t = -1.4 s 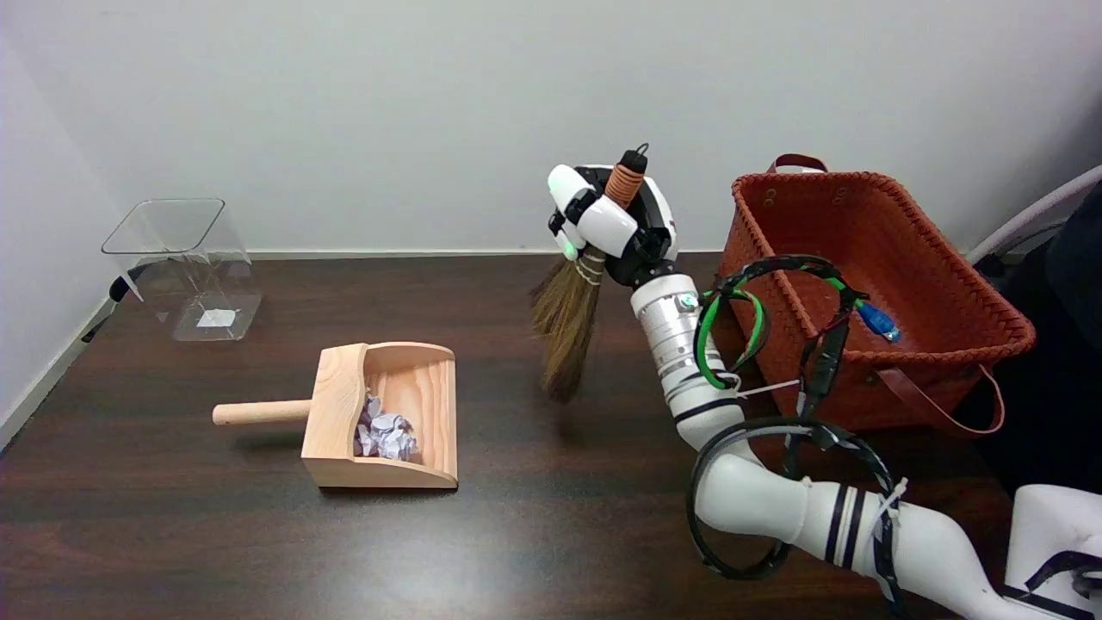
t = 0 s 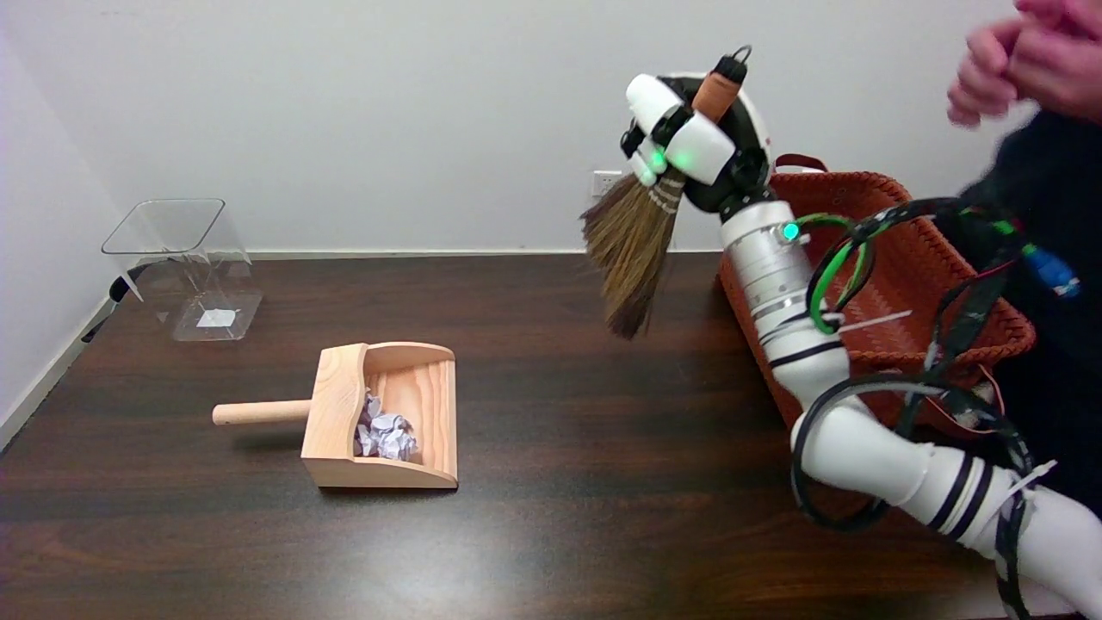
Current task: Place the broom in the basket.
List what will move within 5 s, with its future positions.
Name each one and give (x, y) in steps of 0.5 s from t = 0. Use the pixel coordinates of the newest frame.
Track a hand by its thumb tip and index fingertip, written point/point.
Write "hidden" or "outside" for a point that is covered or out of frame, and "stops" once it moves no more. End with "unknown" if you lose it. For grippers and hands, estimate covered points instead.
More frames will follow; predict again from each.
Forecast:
small straw broom: (658, 200) (717, 157) (776, 134) (834, 143) (848, 186) (831, 249) (816, 287) (808, 295) (802, 300) stops
white robot hand: (637, 86)/(630, 145) (693, 38)/(687, 98) (748, 15)/(745, 76) (803, 31)/(803, 88) (808, 85)/(816, 136) (786, 155)/(797, 201) (773, 203)/(779, 247) (770, 211)/(768, 255) (781, 226)/(752, 237) (830, 199)/(798, 193) (864, 176)/(835, 164)
human hand on the left: (1019, 24)/(978, 41) outside outside outside outside (749, 176)/(736, 212) (631, 361)/(626, 398) (574, 293)/(568, 331) (636, 72)/(638, 92) outside outside
human hand on the right: (1023, 5)/(1016, 43) outside outside outside outside (866, 50)/(890, 64) outside outside (897, 7)/(883, 33) (917, 8)/(896, 31) (932, 9)/(906, 29)

